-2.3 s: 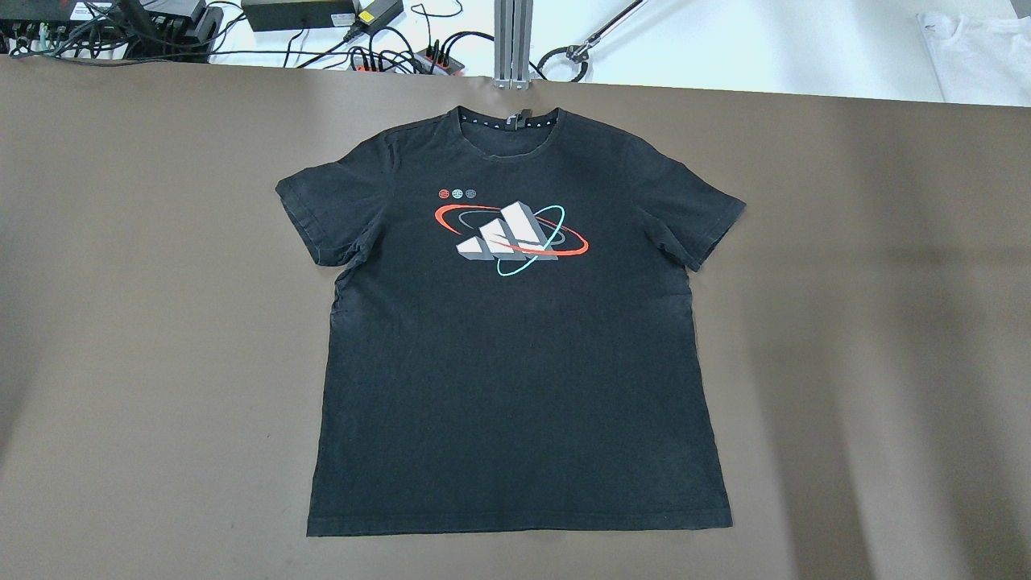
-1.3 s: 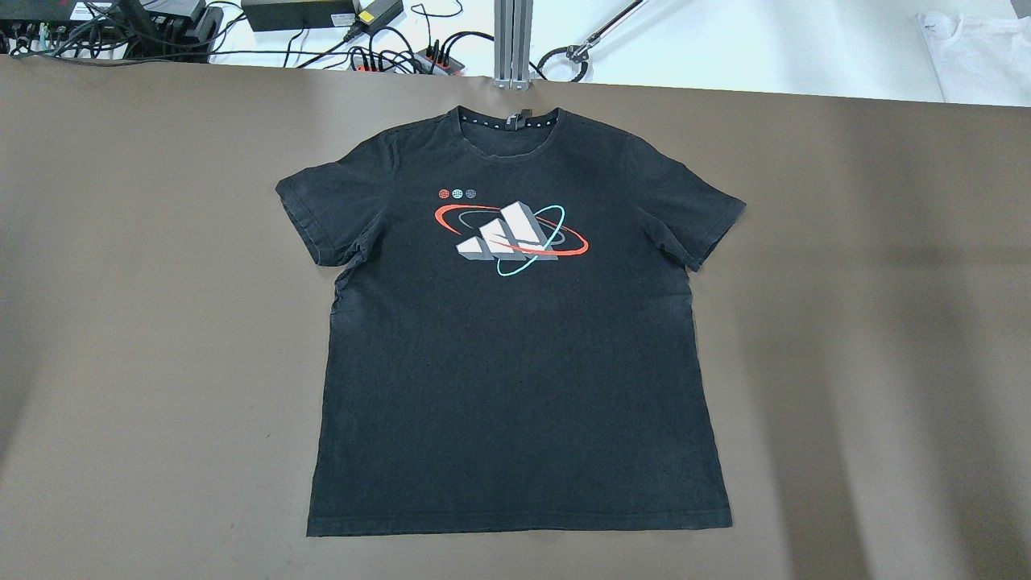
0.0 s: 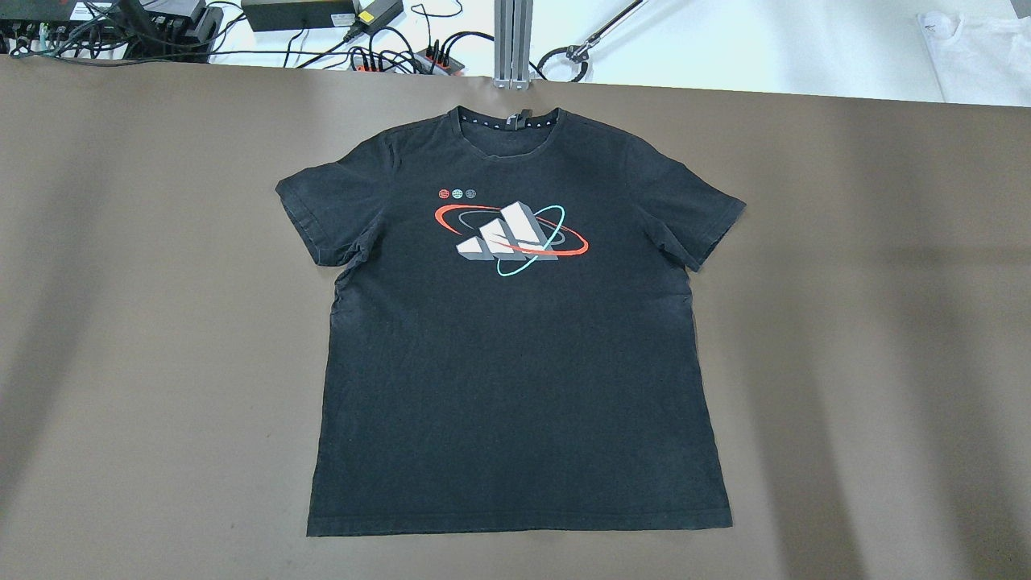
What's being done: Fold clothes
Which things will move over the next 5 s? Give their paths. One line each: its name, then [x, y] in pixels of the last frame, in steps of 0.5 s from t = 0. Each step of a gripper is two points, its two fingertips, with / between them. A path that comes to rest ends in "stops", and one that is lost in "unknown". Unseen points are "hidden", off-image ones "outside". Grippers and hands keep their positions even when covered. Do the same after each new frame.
robot's left gripper: outside outside [23, 101]/[81, 136] [166, 132]/[213, 158] [240, 164]/[281, 187] [263, 176]/[300, 197] [279, 187]/[292, 195] [285, 189]/[288, 191] [293, 183]/[294, 183] [330, 160]/[331, 160] [420, 166]/[421, 166]
robot's right gripper: outside outside [966, 192]/[1029, 170] [852, 203]/[908, 186] [809, 218]/[862, 202] [804, 221]/[857, 205] [798, 224]/[851, 209] stops

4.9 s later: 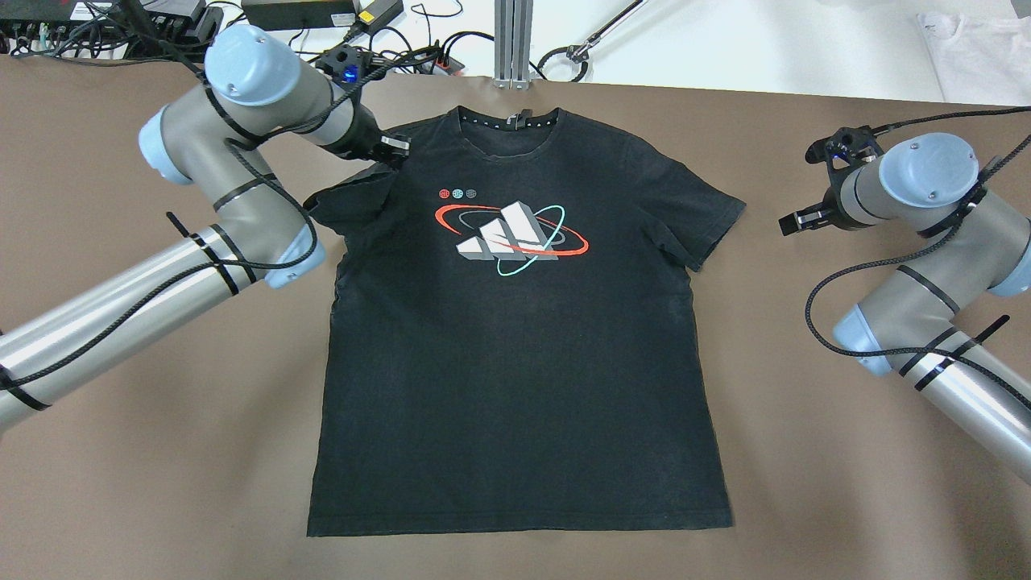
robot's left gripper: [400, 163]/[401, 163] [456, 183]/[457, 183] [464, 199]/[465, 199] [474, 199]/[483, 199] [465, 189]/[514, 184] [462, 192]/[517, 186] [460, 194]/[514, 190] [458, 195]/[512, 190] [458, 193]/[512, 189] [442, 186]/[495, 185] [411, 178]/[462, 180]
robot's right gripper: [792, 224]/[844, 209] [789, 227]/[840, 212] [783, 230]/[835, 215] [777, 232]/[829, 216] [755, 214]/[806, 202] [735, 202]/[784, 202] [729, 209]/[772, 211] [725, 203]/[746, 204] [729, 196]/[729, 196] [698, 168]/[698, 168] [605, 170]/[606, 170]

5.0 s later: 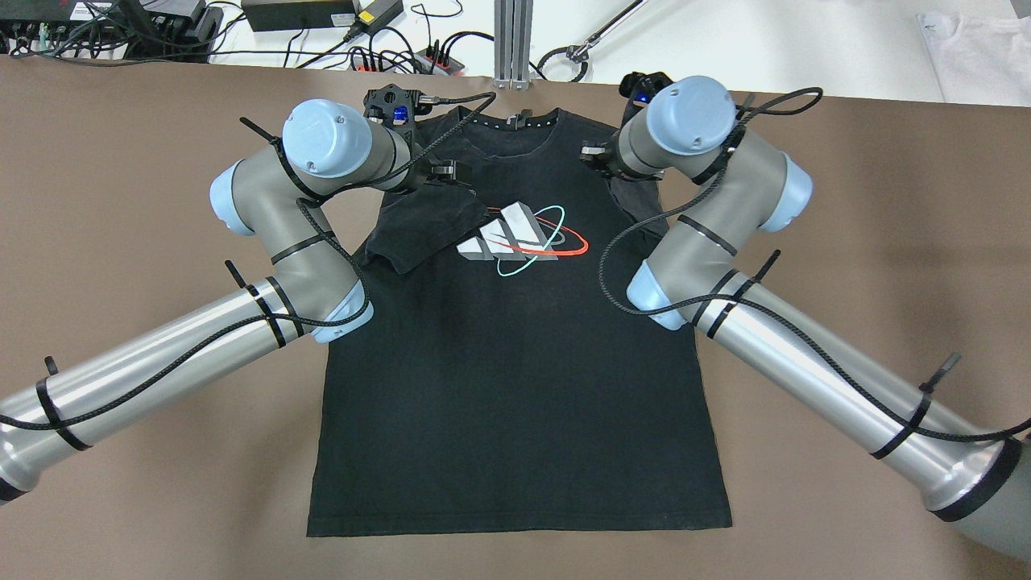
robot's left gripper: [411, 178]/[462, 180] [407, 177]/[458, 180] [409, 176]/[461, 173] [395, 185]/[447, 177] [364, 266]/[414, 251] [329, 387]/[379, 369] [309, 494]/[361, 476] [291, 532]/[343, 517] [298, 533]/[340, 522] [314, 531]/[332, 527] [315, 531]/[329, 527]
robot's right gripper: [605, 170]/[605, 170] [570, 185]/[570, 185] [556, 181]/[579, 185] [540, 199]/[593, 205] [566, 267]/[618, 282] [614, 368]/[665, 393] [670, 459]/[716, 481] [716, 484]/[761, 507] stops

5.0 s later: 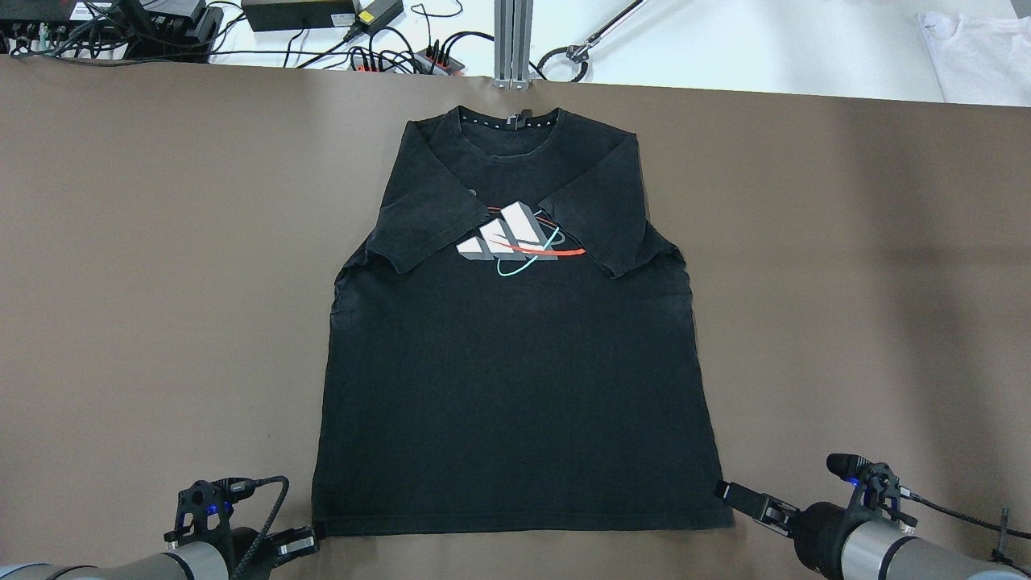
black printed T-shirt: [515, 335] [515, 335] [515, 335] [515, 335] [515, 335] [515, 335] [514, 330] [512, 325] [511, 320] [503, 400] [505, 421]
robot's left gripper: [315, 531]/[329, 527] [323, 529]/[325, 529] [326, 530]/[328, 529] [328, 530]/[329, 529] [331, 530]/[332, 529] [333, 513]/[334, 513] [303, 449]/[304, 448] [292, 380]/[293, 379] [280, 397]/[282, 397] [258, 536]/[260, 536] [248, 538]/[250, 538]
robot's right gripper: [719, 486]/[764, 508] [724, 502]/[770, 522] [717, 511]/[746, 523] [707, 512]/[730, 521] [720, 514]/[727, 517] [718, 513]/[719, 513] [713, 495]/[714, 495] [691, 432]/[692, 433] [677, 475]/[679, 476] outside outside

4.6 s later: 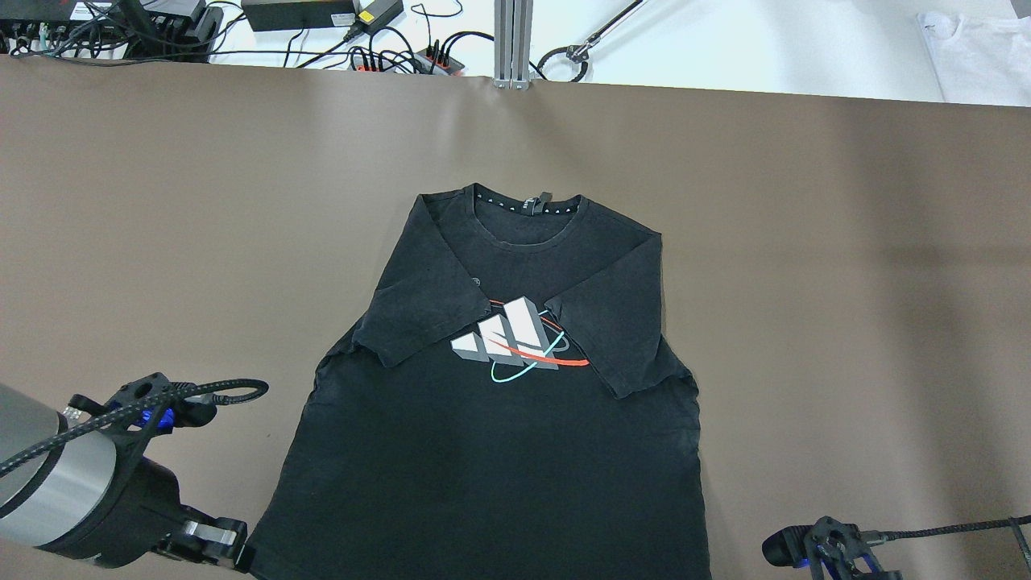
black printed T-shirt: [501, 427] [506, 416] [511, 365] [510, 339] [509, 312] stops
robot's left gripper: [249, 559]/[251, 559] [262, 498]/[264, 499] [297, 337]/[299, 336] [296, 228]/[298, 227] [332, 183]/[333, 182] [344, 174]/[345, 174] [354, 195]/[356, 194] [327, 180]/[360, 179] [262, 241]/[314, 244] [281, 321]/[329, 331] [303, 348]/[332, 355]
robot's right gripper: outside outside [715, 466]/[717, 467] [752, 369]/[754, 369] [736, 310]/[738, 311] [710, 288]/[712, 289] [695, 288]/[696, 289] [661, 272]/[690, 279] [643, 270]/[698, 281] stops

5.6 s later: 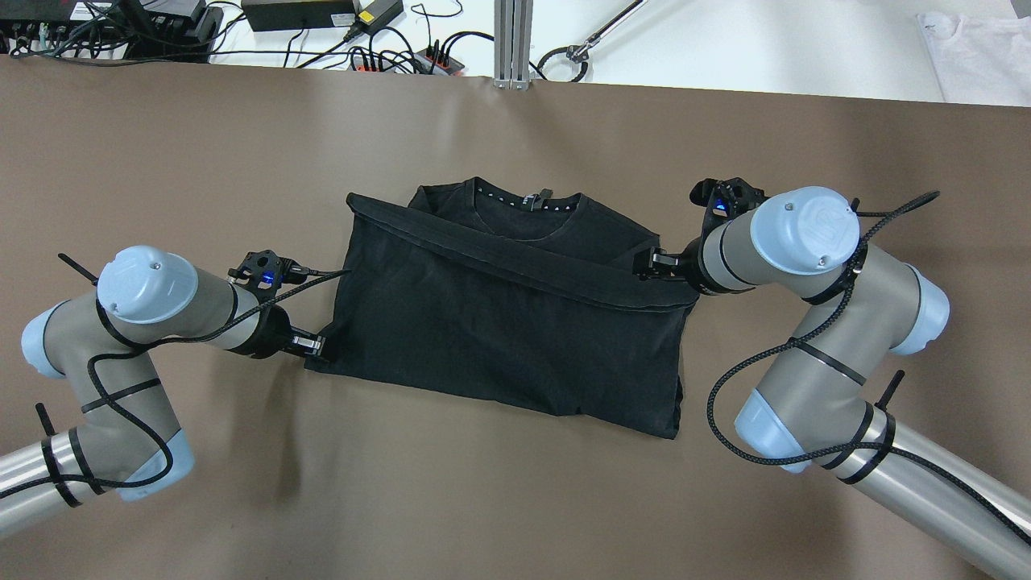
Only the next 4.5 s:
black printed T-shirt: [504, 306] [504, 306] [491, 297] [471, 274] [466, 252] stops
robot's left gripper: [308, 350]/[335, 356] [321, 353]/[322, 353] [307, 321]/[309, 321] [296, 203]/[297, 203] [348, 120]/[349, 121] [337, 90]/[365, 97] [297, 89]/[347, 104] [303, 110]/[353, 124] stops
robot's right gripper: [644, 273]/[699, 284] [644, 273]/[699, 284] [644, 273]/[698, 284] [643, 272]/[698, 284] [643, 272]/[698, 283] [629, 282]/[684, 293] [583, 300]/[635, 320] [571, 300]/[610, 327] [575, 302]/[609, 326] [589, 307]/[593, 310]

